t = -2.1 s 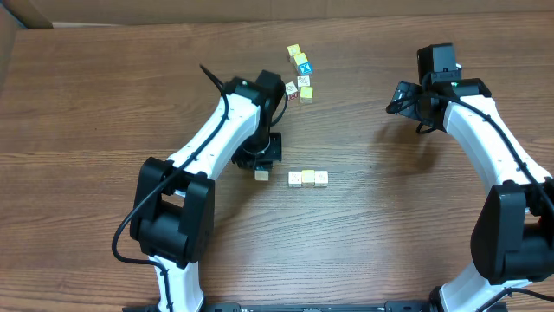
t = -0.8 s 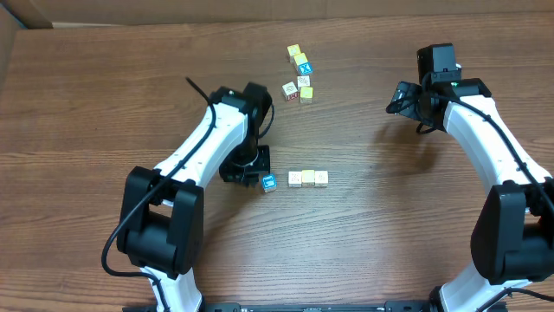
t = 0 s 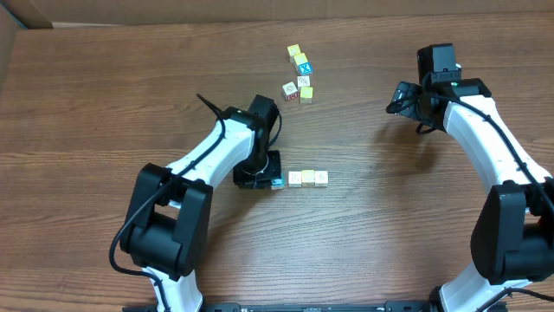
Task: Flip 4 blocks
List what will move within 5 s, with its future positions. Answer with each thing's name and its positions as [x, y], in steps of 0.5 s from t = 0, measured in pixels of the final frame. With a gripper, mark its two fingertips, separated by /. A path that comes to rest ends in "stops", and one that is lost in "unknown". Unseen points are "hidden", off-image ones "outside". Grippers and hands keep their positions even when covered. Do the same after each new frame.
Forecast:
robot's left gripper: [266, 186]/[266, 186] [274, 183]/[274, 182] [266, 177]/[266, 177] [256, 169]/[256, 169] [254, 174]/[255, 174] [256, 170]/[256, 170] [257, 168]/[257, 168] [260, 163]/[262, 163] [260, 162]/[260, 162] [259, 163]/[259, 162] [260, 168]/[260, 168]
robot's right gripper: [400, 104]/[440, 118] [400, 104]/[440, 118] [400, 104]/[440, 118] [400, 104]/[440, 117] [399, 94]/[439, 108] [366, 105]/[383, 115] [368, 127]/[368, 127] [366, 128]/[366, 128] [357, 147]/[357, 147] [354, 152]/[354, 152] [355, 159]/[355, 159]

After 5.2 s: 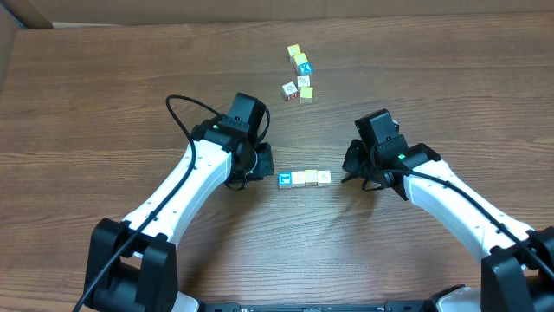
robot's left gripper: [259, 172]/[260, 172] [262, 167]/[262, 167] [262, 166]/[262, 166] [261, 165]/[261, 165] [261, 173]/[261, 173] [263, 174]/[263, 174] [269, 178]/[269, 178] [272, 177]/[272, 177] [273, 179]/[274, 179] [274, 179]/[274, 179] [269, 175]/[269, 175]
robot's right gripper: [355, 160]/[355, 160] [358, 164]/[358, 164] [358, 167]/[358, 167] [358, 167]/[358, 167] [353, 170]/[353, 170] [346, 173]/[346, 173] [339, 175]/[339, 175] [331, 175]/[331, 175] [332, 176]/[332, 176] [331, 175]/[331, 175] [325, 178]/[325, 178]

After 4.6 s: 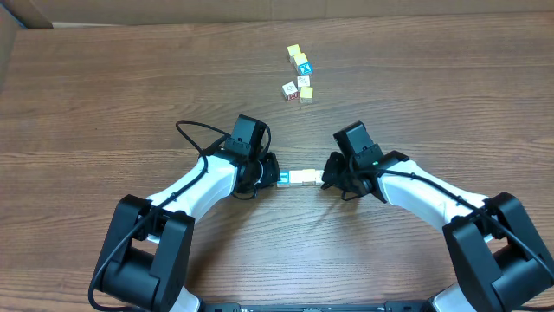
blue-faced block: [283, 178] [279, 175] [276, 171] [278, 165] [280, 162] [281, 161] [283, 160] stops
white block: [296, 178] [291, 176] [287, 174] stops
pale yellow block: [309, 177] [303, 177] [299, 178] [294, 182] [292, 184] stops
white block: [322, 178] [316, 180] [311, 182] [302, 190] [298, 194] [295, 195] [292, 195] stops
robot's left gripper: [273, 178]/[273, 178] [268, 174]/[268, 174] [266, 166]/[266, 166] [268, 157]/[268, 157] [272, 155]/[272, 155] [275, 154]/[275, 154] [276, 151]/[276, 151] [279, 149]/[279, 149] [280, 148]/[280, 148] [280, 148]/[280, 148] [272, 125]/[272, 125]
robot's right gripper: [329, 175]/[329, 175] [324, 179]/[324, 179] [319, 184]/[319, 184] [304, 201]/[304, 201] [298, 206]/[298, 206] [295, 209]/[295, 209] [293, 206]/[293, 206] [290, 205]/[290, 205] [287, 205]/[287, 205] [289, 207]/[289, 207] [292, 191]/[292, 191]

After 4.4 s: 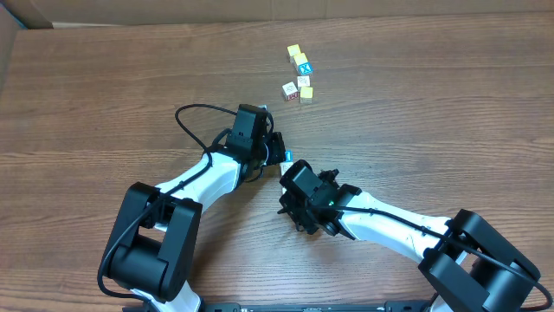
robot's left gripper: [280, 148]/[280, 148] [279, 128]/[279, 128] [247, 168]/[247, 167] [258, 193]/[258, 193] [268, 198]/[268, 198] [276, 197]/[276, 197] [277, 195]/[277, 195] [277, 193]/[277, 193] stops
robot's right gripper: [289, 207]/[289, 207] [287, 199]/[287, 199] [316, 175]/[316, 175] [311, 176]/[311, 176] stops

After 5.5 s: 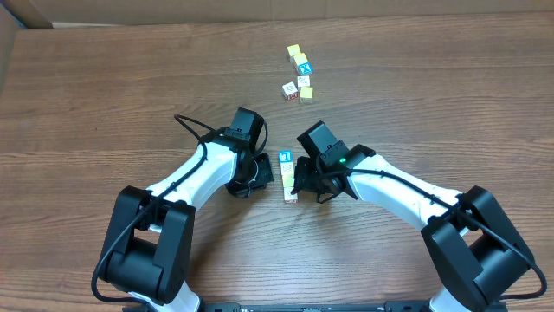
robot's left gripper: [261, 184]/[261, 184] [260, 183]/[260, 183] [260, 183]/[260, 183] [260, 183]/[260, 183] [241, 164]/[242, 164] [187, 160]/[224, 140] stops
robot's right gripper: [302, 180]/[303, 180] [301, 182]/[302, 182] [300, 183]/[301, 183] [300, 182]/[302, 182] [316, 165]/[328, 166] [334, 149]/[373, 153] [334, 149]/[373, 152] [334, 149]/[373, 152] [335, 143]/[375, 147] [349, 111]/[394, 116] [386, 110]/[434, 114]

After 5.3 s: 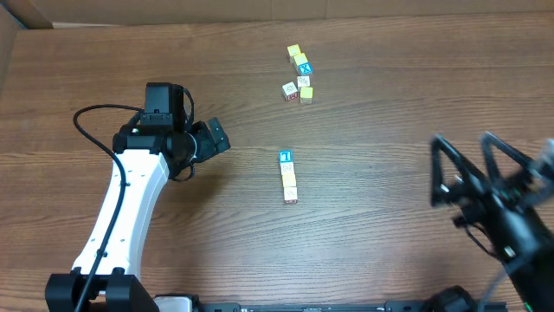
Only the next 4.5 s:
robot's right gripper: [440, 140]/[488, 138] [490, 155]/[536, 158] [497, 178]/[550, 158] [474, 218]/[539, 192] [450, 190]/[507, 173] [423, 168]/[471, 164] [415, 174]/[463, 174] stops

